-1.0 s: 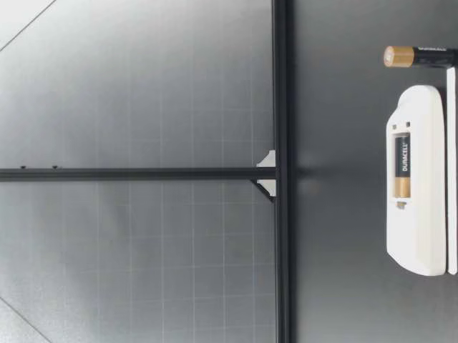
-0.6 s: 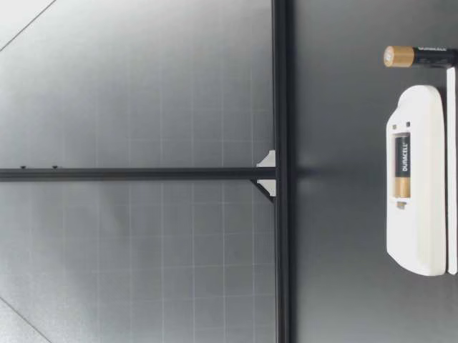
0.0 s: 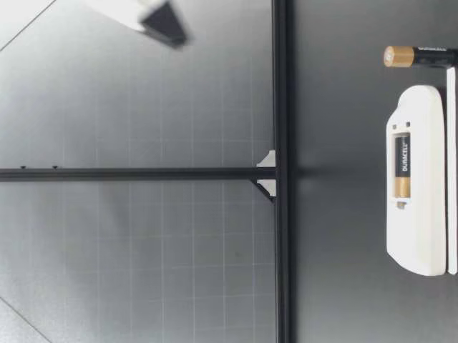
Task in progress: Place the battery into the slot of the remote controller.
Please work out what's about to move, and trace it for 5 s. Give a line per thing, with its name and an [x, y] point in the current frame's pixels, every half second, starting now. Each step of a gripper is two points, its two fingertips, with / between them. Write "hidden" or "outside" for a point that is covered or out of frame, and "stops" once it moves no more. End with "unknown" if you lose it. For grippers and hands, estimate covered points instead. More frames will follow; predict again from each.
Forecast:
black and copper AA battery: [421, 57] [421, 57] [421, 57] [421, 57] [421, 57] [408, 67] [385, 83] [333, 132] [358, 140] [379, 146] [393, 150]
robot's left gripper: outside outside outside outside outside outside outside [246, 310]/[246, 310] [346, 259]/[346, 259] [386, 251]/[386, 251] [390, 249]/[390, 249]
robot's right gripper: [176, 34]/[176, 34] [263, 45]/[258, 50] [332, 43]/[307, 57] [374, 56]/[343, 67] [400, 50]/[365, 63] [408, 49]/[381, 59] [396, 56]/[384, 61] [317, 115]/[310, 116] [347, 122]/[338, 123] [367, 127]/[357, 127] [380, 133]/[370, 133]

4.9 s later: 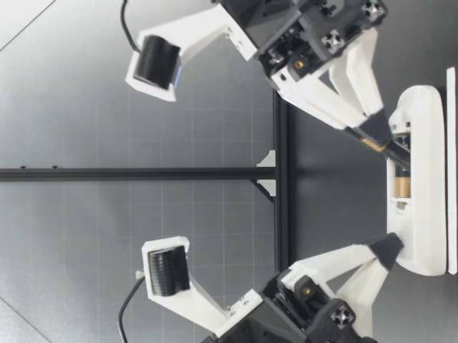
black and copper AA battery: [391, 149] [399, 154] [405, 155] [406, 156] [406, 156] [406, 156] [406, 156] [408, 159] [409, 163] stops
robot's left gripper: [391, 249]/[391, 249] [390, 249]/[390, 249] [391, 249]/[391, 249] [391, 249]/[391, 249] [390, 249]/[390, 249] [391, 250]/[391, 250] [391, 251]/[392, 251] [392, 251]/[392, 251] [378, 237]/[378, 237] [372, 171]/[372, 171] [400, 161]/[400, 161]
robot's right gripper: [375, 132]/[365, 132] [387, 135]/[377, 134] [386, 146]/[364, 145] [369, 144]/[348, 140] [336, 124]/[347, 111] [359, 108]/[362, 105] [375, 118]/[377, 116] [391, 128]/[393, 126] [369, 119]/[371, 116] [336, 78]/[337, 76] [343, 70]/[344, 68]

